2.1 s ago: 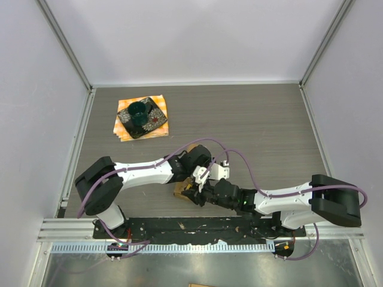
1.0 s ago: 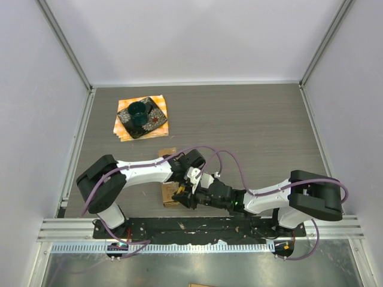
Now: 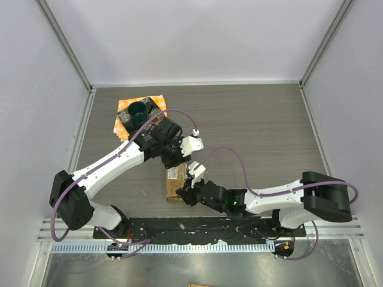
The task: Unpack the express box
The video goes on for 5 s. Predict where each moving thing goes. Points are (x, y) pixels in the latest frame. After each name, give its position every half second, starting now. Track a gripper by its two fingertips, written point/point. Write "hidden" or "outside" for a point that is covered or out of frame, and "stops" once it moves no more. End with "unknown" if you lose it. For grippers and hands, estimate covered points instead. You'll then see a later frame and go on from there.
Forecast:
brown cardboard box: (176, 174) (184, 172) (193, 170) stops
yellow utility knife: (184, 191) hidden hidden hidden hidden hidden (185, 195) (191, 191) stops
robot's left gripper: (175, 156)/(178, 165) (166, 168)/(169, 175) (177, 159)/(180, 166) (185, 174)/(187, 180) (187, 174)/(189, 179) stops
robot's right gripper: (178, 190)/(180, 188) (188, 184)/(190, 182) (183, 190)/(185, 187) (176, 193)/(178, 190) (175, 195)/(177, 193) (182, 195)/(184, 192) (178, 197)/(179, 194) (188, 191)/(189, 187) (187, 192)/(188, 188) (185, 194)/(187, 190) (188, 195)/(190, 191)

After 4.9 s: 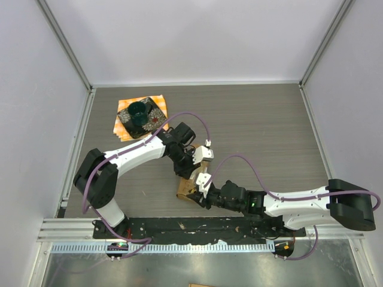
brown cardboard box: (193, 172) (193, 172) (193, 172) (193, 172) (193, 172) (193, 173) (193, 174) (188, 168) (186, 166) (184, 166) (180, 165)
yellow utility knife: (194, 191) (194, 191) (193, 190) (193, 190) (193, 190) (194, 191) (196, 191) (212, 171) (223, 168) (231, 169) (232, 170)
robot's left gripper: (188, 176)/(189, 178) (188, 176)/(189, 178) (188, 176)/(189, 178) (188, 176)/(189, 178) (188, 176)/(189, 178) (189, 177)/(189, 178) (189, 179)/(189, 180) (184, 172)/(184, 175) (182, 152)/(188, 170) (187, 149)/(195, 168) (187, 153)/(190, 164)
robot's right gripper: (188, 195)/(189, 191) (188, 194)/(189, 191) (187, 193)/(188, 190) (187, 193)/(188, 189) (187, 194)/(189, 191) (190, 195)/(191, 192) (191, 196)/(192, 194) (197, 172)/(199, 170) (227, 160)/(230, 160) (218, 161)/(230, 167) (218, 173)/(233, 177)

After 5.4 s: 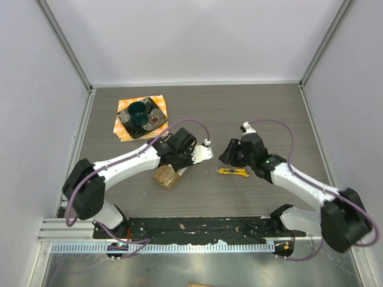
brown cardboard box: (177, 165) (178, 165) (178, 165) (174, 169) (171, 171) (170, 171) (169, 171) (169, 170) stops
robot's left gripper: (183, 162)/(184, 166) (175, 163)/(178, 184) (176, 156)/(180, 178) (172, 157)/(175, 178) (171, 158)/(173, 178) (163, 158)/(163, 178) (164, 154)/(163, 174) (165, 152)/(165, 172) (163, 148)/(163, 166) (163, 146)/(164, 158) (163, 161)/(163, 161)
robot's right gripper: (221, 158)/(227, 159) (198, 116)/(203, 117) (178, 125)/(179, 125) (179, 148)/(179, 148) (182, 158)/(182, 158) (169, 142)/(169, 142) (161, 158)/(161, 158) stops

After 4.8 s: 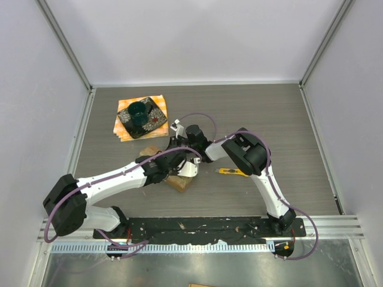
robot's left gripper: (163, 157)/(164, 162) (165, 159)/(165, 159) (163, 160)/(163, 160) (161, 162)/(161, 162) (159, 157)/(161, 173) (158, 153)/(159, 175) (163, 153)/(162, 171) (161, 162)/(160, 172) (161, 162)/(161, 167) (163, 164)/(163, 164) (166, 163)/(166, 163)
robot's right gripper: (160, 160)/(160, 160) (161, 164)/(161, 163) (183, 147)/(194, 140) (195, 173)/(207, 159) (196, 179)/(208, 160) (197, 181)/(210, 163) (196, 182)/(210, 164) (196, 183)/(209, 165) (194, 185)/(207, 167) (189, 184)/(202, 166) (185, 175)/(197, 156)

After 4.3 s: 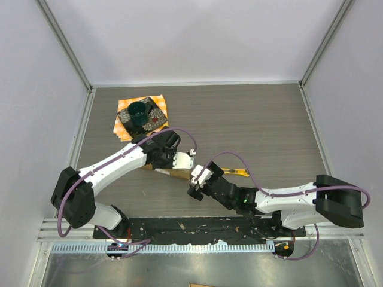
robot's left gripper: (162, 163)/(162, 163) (165, 165)/(165, 165) (165, 162)/(165, 163) (158, 150)/(160, 171) (161, 158)/(159, 178) (164, 155)/(160, 174) (156, 148)/(156, 168) (147, 154)/(155, 164) (149, 151)/(159, 160) (156, 149)/(164, 161) (158, 147)/(163, 160)
robot's right gripper: (191, 184)/(204, 166) (184, 178)/(197, 159) (189, 178)/(198, 158) (187, 177)/(192, 157) (186, 173)/(190, 155) (187, 170)/(190, 155) (186, 170)/(190, 156) (188, 140)/(201, 127) (183, 151)/(192, 142) (183, 174)/(188, 168) (180, 166)/(190, 157)

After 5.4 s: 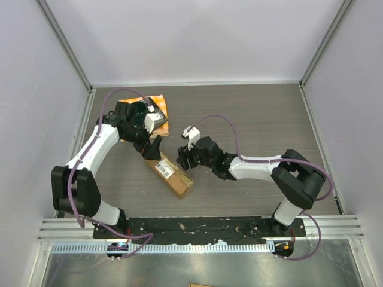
brown cardboard box: (169, 174) (169, 174) (170, 175) (171, 176) (171, 176) (172, 176) (175, 176) (180, 175) (181, 176) (181, 177) (181, 174)
robot's left gripper: (151, 146)/(161, 158) (152, 151)/(162, 161) (153, 153)/(162, 165) (154, 153)/(163, 165) (153, 153)/(163, 166) (155, 153)/(162, 168) (156, 152)/(163, 169) (155, 154)/(161, 171) (159, 140)/(167, 157) (162, 136)/(167, 153) (174, 140)/(171, 157)
robot's right gripper: (177, 160)/(186, 153) (173, 160)/(180, 153) (170, 161)/(178, 154) (169, 161)/(173, 157) (171, 162)/(171, 162) (176, 160)/(176, 160) (183, 161)/(183, 161) (188, 158)/(188, 158) (182, 148)/(182, 148) (179, 150)/(179, 150) (176, 150)/(176, 150)

